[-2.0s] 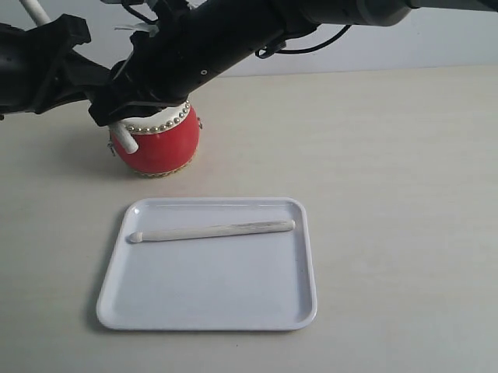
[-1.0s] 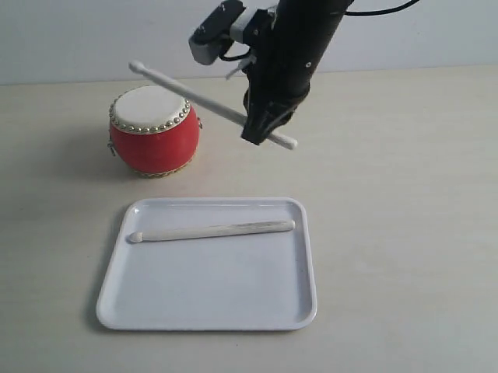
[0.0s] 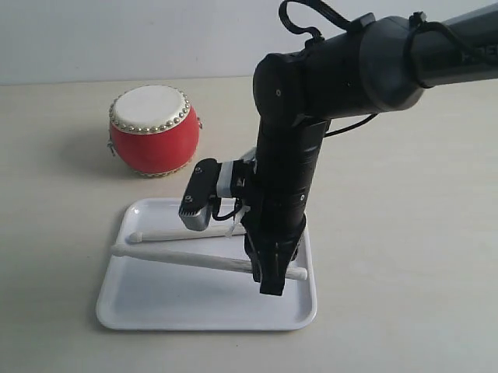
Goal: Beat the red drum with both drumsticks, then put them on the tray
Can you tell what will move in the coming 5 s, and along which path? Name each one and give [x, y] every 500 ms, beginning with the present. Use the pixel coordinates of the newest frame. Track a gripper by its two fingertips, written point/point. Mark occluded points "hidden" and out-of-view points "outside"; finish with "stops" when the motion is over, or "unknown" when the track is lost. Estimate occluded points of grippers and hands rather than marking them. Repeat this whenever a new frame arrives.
white wooden drumstick: [210, 262] [211, 270] [211, 270] [211, 270] [211, 273] [211, 277] [212, 282] stops
robot's right gripper: [262, 282]/[262, 270] [260, 289]/[261, 277] [260, 289]/[261, 278] [260, 289]/[261, 278] [257, 298]/[260, 265] [232, 230]/[236, 199] [232, 158]/[236, 139] [246, 75]/[246, 75] outside outside outside

